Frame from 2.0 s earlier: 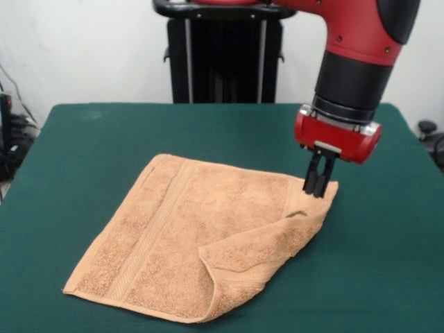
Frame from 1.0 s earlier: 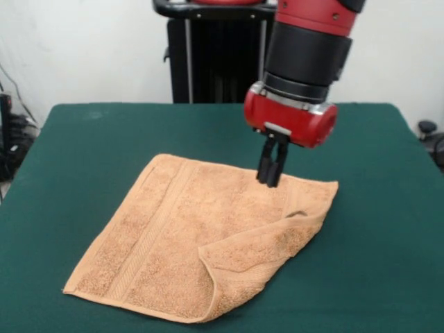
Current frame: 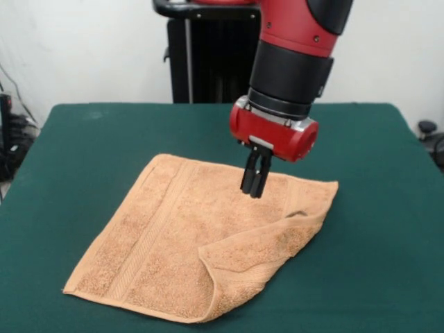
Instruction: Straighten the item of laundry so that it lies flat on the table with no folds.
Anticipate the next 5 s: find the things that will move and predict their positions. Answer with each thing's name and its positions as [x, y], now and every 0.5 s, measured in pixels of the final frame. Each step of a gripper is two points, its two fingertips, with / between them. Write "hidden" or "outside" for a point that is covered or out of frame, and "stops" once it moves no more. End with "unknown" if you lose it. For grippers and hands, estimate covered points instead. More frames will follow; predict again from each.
gripper: [251, 194]/[251, 194] [242, 210]/[242, 210] [251, 232]/[251, 232] [264, 238]/[264, 238] [270, 238]/[270, 238] [302, 222]/[302, 222] [308, 201]/[308, 201] [304, 195]/[304, 195] [285, 202]/[285, 202] [251, 215]/[251, 215] [254, 212]/[254, 212]

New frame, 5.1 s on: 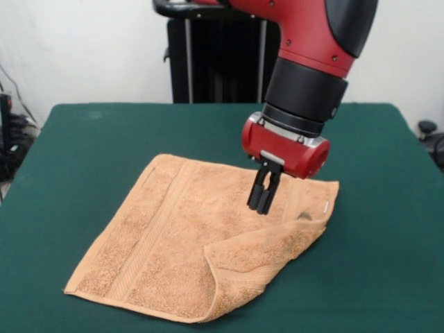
orange towel: [198, 237] [198, 237] [198, 237] [198, 237] [198, 237] [198, 237] [198, 237] [198, 238] [201, 241] [204, 245] [204, 245]
gripper: [256, 211]/[256, 211] [261, 213]/[261, 213] [267, 221]/[267, 221] [266, 227]/[266, 227] [268, 232]/[268, 232] [268, 233]/[268, 233] [270, 233]/[270, 233] [271, 241]/[271, 241] [271, 262]/[271, 262] [272, 270]/[272, 270] [276, 266]/[276, 266]

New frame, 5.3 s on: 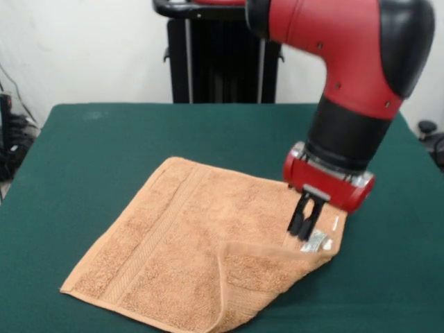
gripper: [298, 240]/[298, 240] [328, 188]/[328, 188] [313, 178]/[313, 178] [263, 211]/[263, 211] [256, 236]/[256, 236] [248, 251]/[248, 251] [215, 257]/[186, 241] [224, 252]/[193, 236] [211, 263]/[180, 247] [184, 279]/[155, 264] [209, 279]/[177, 265]

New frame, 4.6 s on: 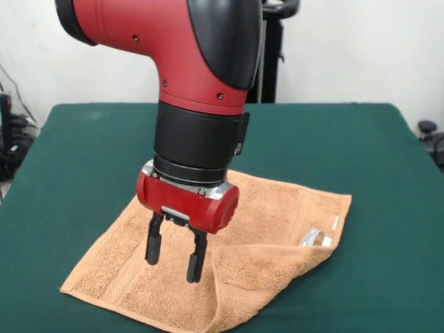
gripper: [185, 280]/[156, 265] [217, 278]/[185, 265] [263, 274]/[228, 262] [221, 270]/[186, 256] [184, 261]/[152, 247] [208, 258]/[175, 245] [231, 251]/[199, 239] [216, 254]/[187, 243] [208, 265]/[179, 253] [218, 275]/[189, 263] [241, 278]/[211, 267]

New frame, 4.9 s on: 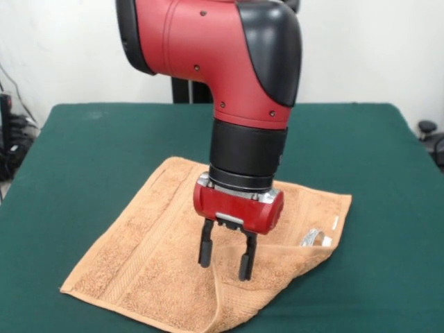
gripper: [240, 278]/[211, 267] [237, 276]/[216, 269] [226, 273]/[226, 273] [224, 275]/[224, 275] [223, 275]/[223, 275] [225, 273]/[222, 272] [239, 276]/[210, 266] [239, 275]/[210, 265] [231, 270]/[203, 259] [221, 267]/[194, 256] [215, 270]/[188, 259]

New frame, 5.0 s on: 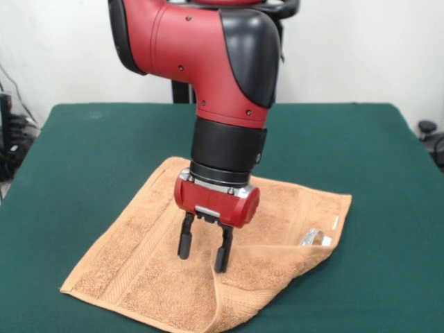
gripper: [215, 270]/[189, 259] [216, 273]/[190, 262] [225, 273]/[198, 263] [238, 273]/[213, 264] [223, 269]/[223, 269] [231, 273]/[213, 266] [236, 277]/[208, 267] [220, 276]/[195, 267] [219, 274]/[194, 266] [227, 274]/[202, 267] [245, 259]/[220, 256]

